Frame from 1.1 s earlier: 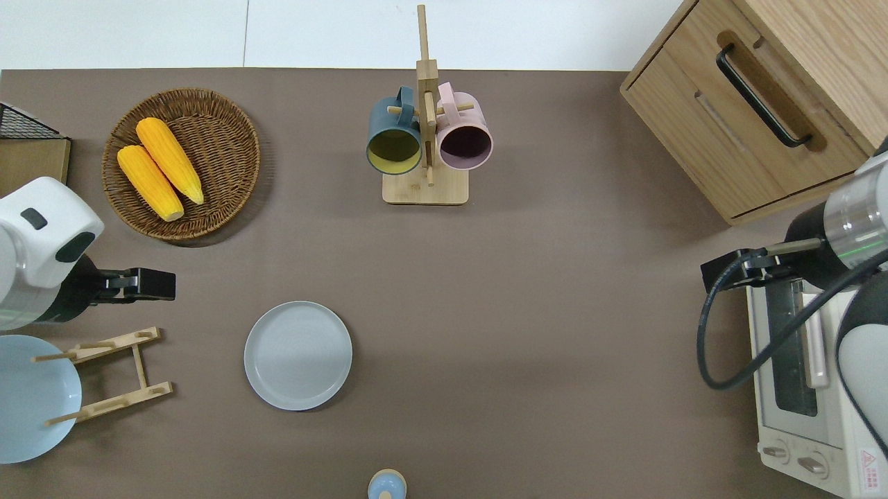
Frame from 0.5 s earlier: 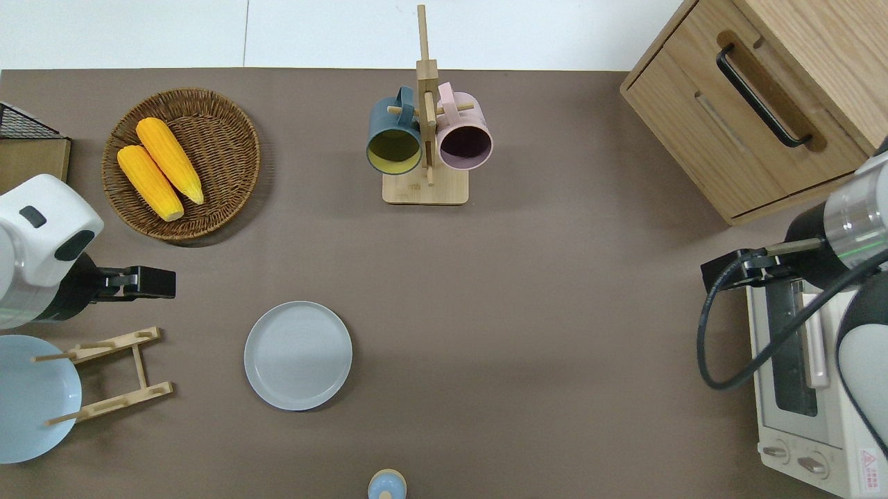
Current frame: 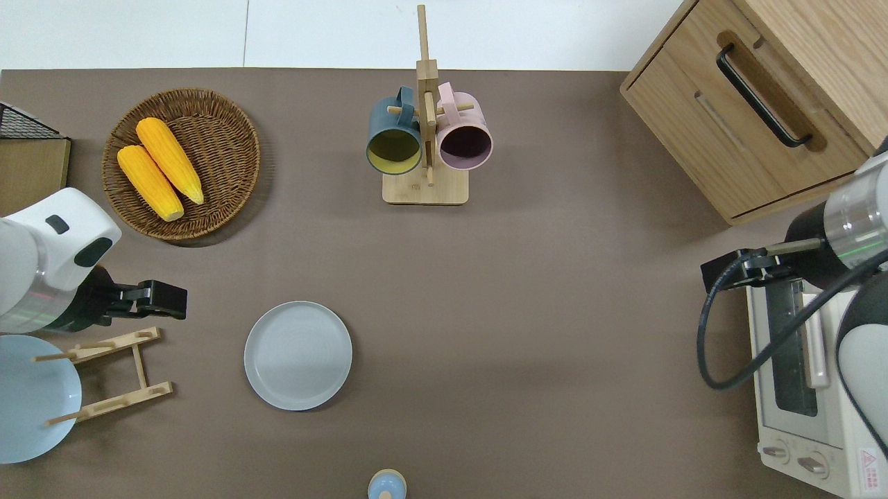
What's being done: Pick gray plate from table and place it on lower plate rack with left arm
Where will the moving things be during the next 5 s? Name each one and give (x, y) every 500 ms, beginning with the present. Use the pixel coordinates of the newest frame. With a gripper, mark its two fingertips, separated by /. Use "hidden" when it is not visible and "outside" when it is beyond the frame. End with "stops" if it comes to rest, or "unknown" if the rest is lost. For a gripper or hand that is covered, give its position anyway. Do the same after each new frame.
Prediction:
gray plate: (298, 356) (298, 356) (298, 356) (298, 356) (298, 356) (298, 356) (298, 356) (298, 356) (298, 355) (289, 343) (266, 333)
left gripper: (186, 299)/(185, 308) (205, 321)/(205, 329) (225, 331)/(224, 338) (244, 339)/(243, 346) (263, 348)/(261, 355) (275, 360)/(271, 365) (273, 360)/(270, 365) (270, 359)/(267, 365) (268, 356)/(266, 362) (250, 336)/(249, 341) (215, 317)/(214, 323)

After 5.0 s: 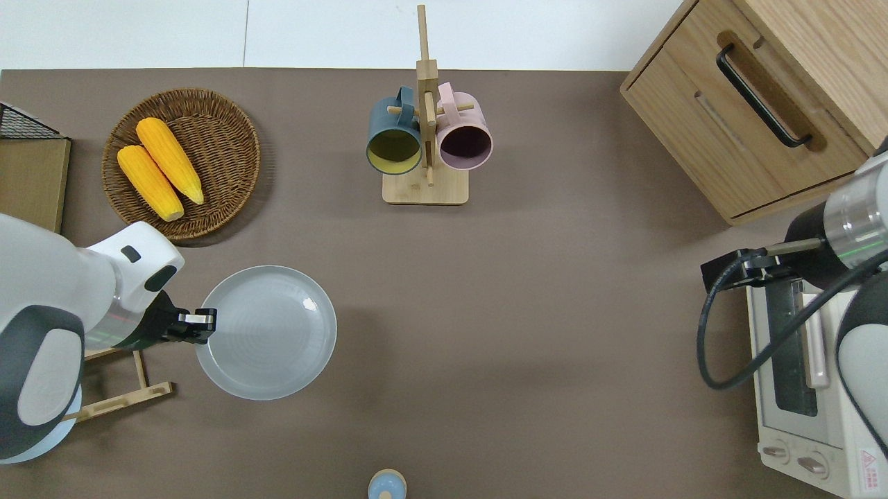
gray plate: (266, 333) (217, 344) (167, 355) (115, 368) (62, 382) (67, 384) (86, 378) (96, 374) stops
left gripper: (215, 317)/(214, 323) (181, 325)/(179, 331) (147, 333)/(145, 339) (116, 335)/(114, 341) (85, 337)/(83, 342) (92, 338)/(90, 344) (108, 335)/(105, 341) (117, 333)/(112, 339) (122, 330)/(112, 338) (130, 328)/(120, 337) (143, 313)/(135, 323)

